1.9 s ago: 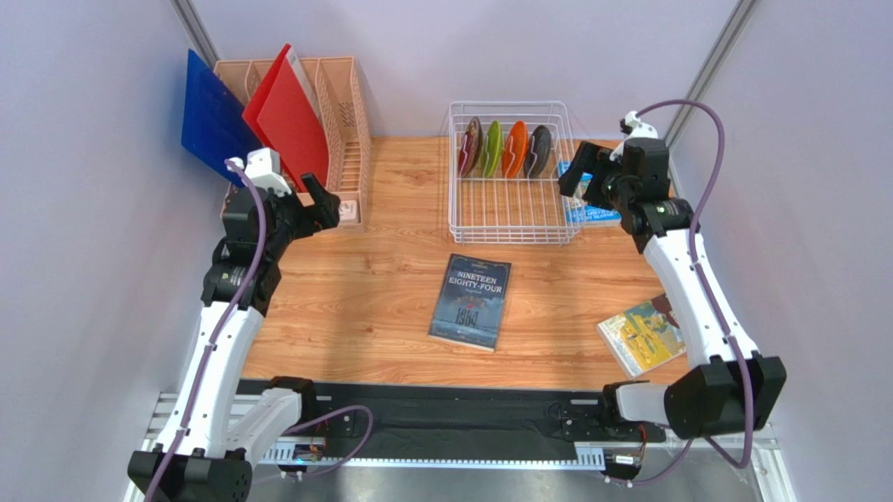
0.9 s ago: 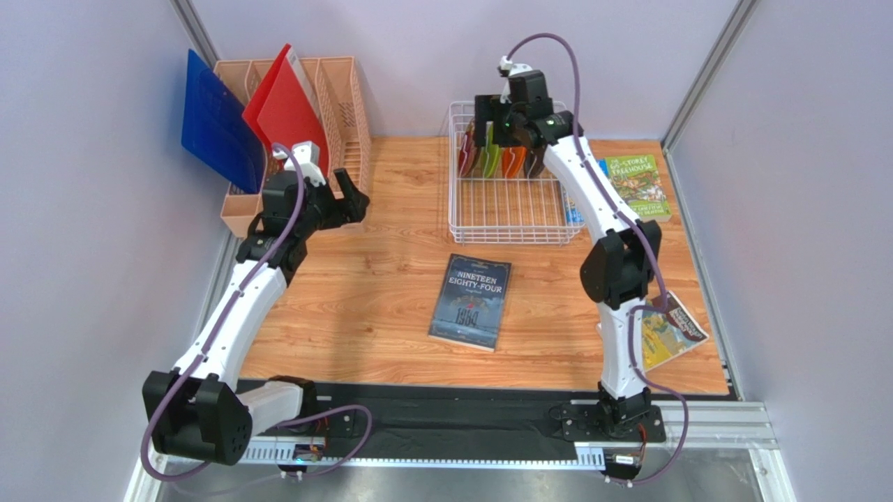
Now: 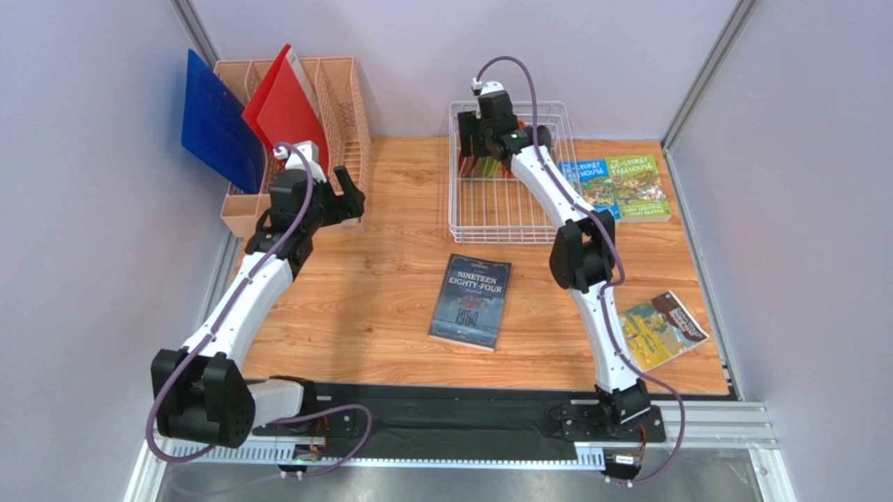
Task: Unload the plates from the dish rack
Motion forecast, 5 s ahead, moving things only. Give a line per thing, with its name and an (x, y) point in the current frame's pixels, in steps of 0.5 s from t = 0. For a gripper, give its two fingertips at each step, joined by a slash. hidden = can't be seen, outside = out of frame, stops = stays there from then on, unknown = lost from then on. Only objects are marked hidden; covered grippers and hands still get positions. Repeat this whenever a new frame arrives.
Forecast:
red floral plate: (470, 146) (470, 146) hidden hidden (476, 159) (450, 214) (429, 227) (426, 231) (397, 256) (373, 287) (368, 287)
robot's left gripper: (329, 202)/(363, 195) (328, 204)/(362, 196) (322, 205)/(357, 196) (318, 207)/(355, 198) (347, 205)/(379, 200) (377, 228)/(398, 220) (399, 223)/(411, 218) (405, 217)/(405, 217) (375, 241)/(375, 241) (351, 281)/(351, 281) (344, 283)/(345, 282)
robot's right gripper: (467, 147)/(494, 144) (474, 144)/(483, 142) (479, 141)/(481, 141) (482, 127)/(484, 127) (502, 128)/(505, 127) (469, 217)/(471, 217) (445, 216)/(446, 216) (438, 217)/(443, 218) (450, 205)/(476, 207) (482, 189)/(512, 193) (490, 186)/(522, 189)

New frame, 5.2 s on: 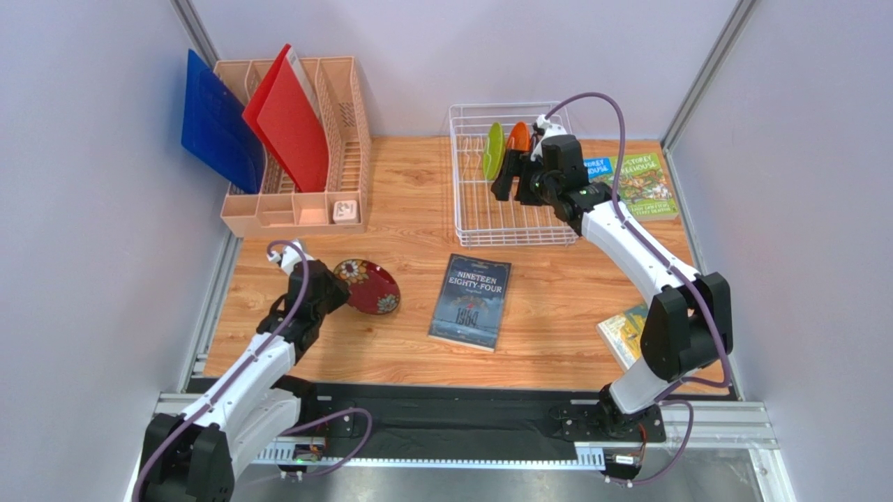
lime green plate: (494, 151) (494, 151) (494, 151) (494, 151) (494, 151) (494, 151) hidden (511, 114) (465, 229) (442, 238) (434, 239)
robot's left gripper: (340, 285)/(343, 283) (329, 298)/(339, 291) (325, 299)/(344, 287) (314, 262)/(349, 245) (356, 247)/(387, 241) (358, 244)/(389, 238) (353, 245)/(385, 238) (350, 239)/(383, 233) (373, 235)/(400, 231) (390, 244)/(412, 238) (418, 231)/(418, 231)
robot's right gripper: (493, 188)/(525, 191) (494, 190)/(526, 193) (497, 189)/(531, 191) (504, 153)/(541, 153) (494, 138)/(522, 136) (501, 152)/(508, 151) (497, 142)/(500, 142) (524, 119)/(528, 119) (478, 229)/(480, 229) (453, 235)/(454, 235) (448, 235)/(450, 235)

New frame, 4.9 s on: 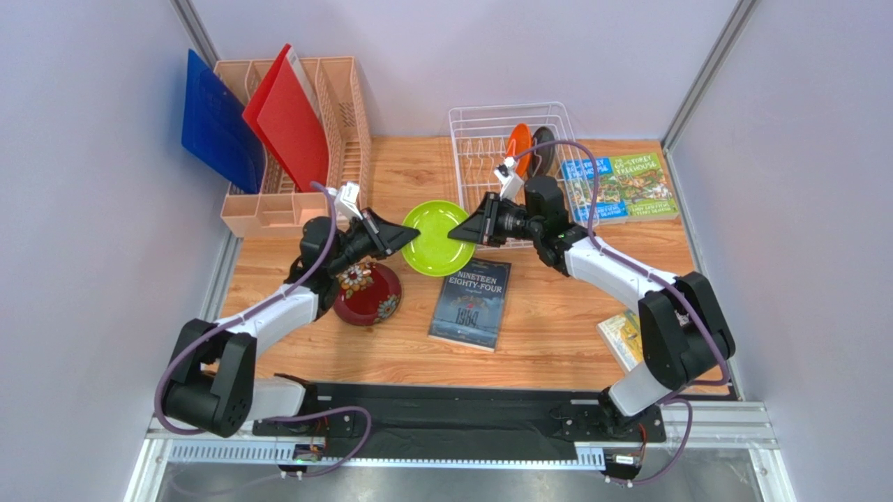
lime green plate: (438, 238) (404, 243) (373, 278) (366, 283) (371, 291) stops
orange plate: (518, 152) (518, 152) (518, 152) (518, 152) (518, 152) (518, 152) hidden hidden (484, 191) (469, 203) (467, 213)
robot's left gripper: (418, 232)/(418, 232) (381, 239)/(381, 239) (351, 277)/(351, 277) (341, 285)/(346, 282) (326, 299)/(358, 281) (367, 242)/(398, 237) (397, 229)/(424, 225) (410, 208)/(435, 205) (434, 198)/(452, 194) (447, 207)/(459, 204) (445, 209)/(445, 209)
robot's right gripper: (448, 236)/(450, 236) (456, 220)/(480, 220) (507, 179)/(538, 181) (508, 184)/(539, 186) (513, 159)/(543, 160) (516, 152)/(535, 151) (528, 150)/(530, 150) (537, 124)/(539, 124) (509, 176)/(511, 176) (484, 206)/(486, 206) (472, 211)/(485, 215)

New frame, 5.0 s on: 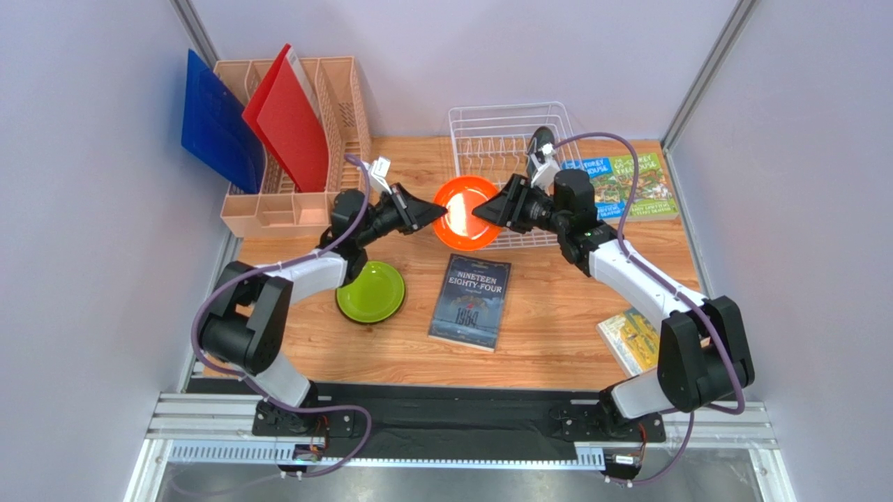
orange plate: (467, 213) (408, 241) (376, 274) (368, 288) stops
dark grey plate: (540, 153) (540, 153) (540, 153) (540, 153) (540, 153) (540, 153) (539, 154) (533, 155) hidden (510, 188) (470, 216)
robot's left gripper: (445, 209)/(445, 209) (388, 239)/(388, 239) (346, 280)/(346, 280) (339, 295)/(351, 287) (324, 284)/(357, 268) (361, 245)/(394, 237) (369, 244)/(401, 237) (372, 244)/(404, 237) (386, 229)/(416, 223) (420, 221)/(443, 217) (439, 219)/(454, 214)
robot's right gripper: (472, 211)/(485, 215) (498, 192)/(519, 197) (520, 171)/(544, 177) (529, 158)/(555, 164) (547, 134)/(573, 138) (549, 147)/(560, 148) (551, 149)/(554, 149) (548, 147)/(552, 146) (568, 129)/(572, 129) (524, 193)/(527, 194) (487, 212)/(489, 213)

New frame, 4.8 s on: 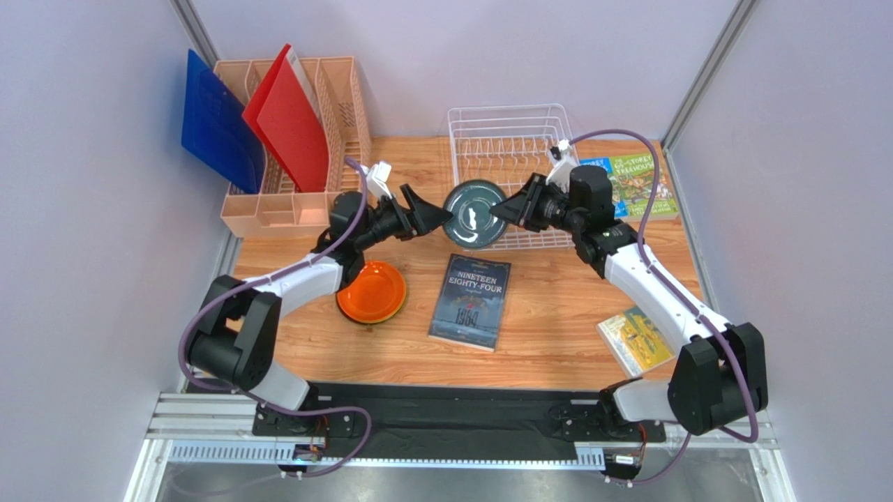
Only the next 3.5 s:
dark grey plate: (476, 213) (456, 224) (425, 254) (376, 276) (364, 285) (370, 290) stops
robot's left gripper: (435, 218)/(452, 214) (449, 209)/(449, 208) (419, 243)/(421, 242) (352, 262)/(355, 261) (346, 277)/(349, 275) (336, 283)/(353, 274) (325, 279)/(359, 264) (314, 239)/(354, 231)
robot's right gripper: (492, 210)/(495, 211) (472, 220)/(473, 221) (474, 220)/(488, 225) (492, 214)/(509, 219) (494, 218)/(510, 223) (494, 222)/(511, 226) (502, 226)/(521, 229) (554, 224)/(581, 228)

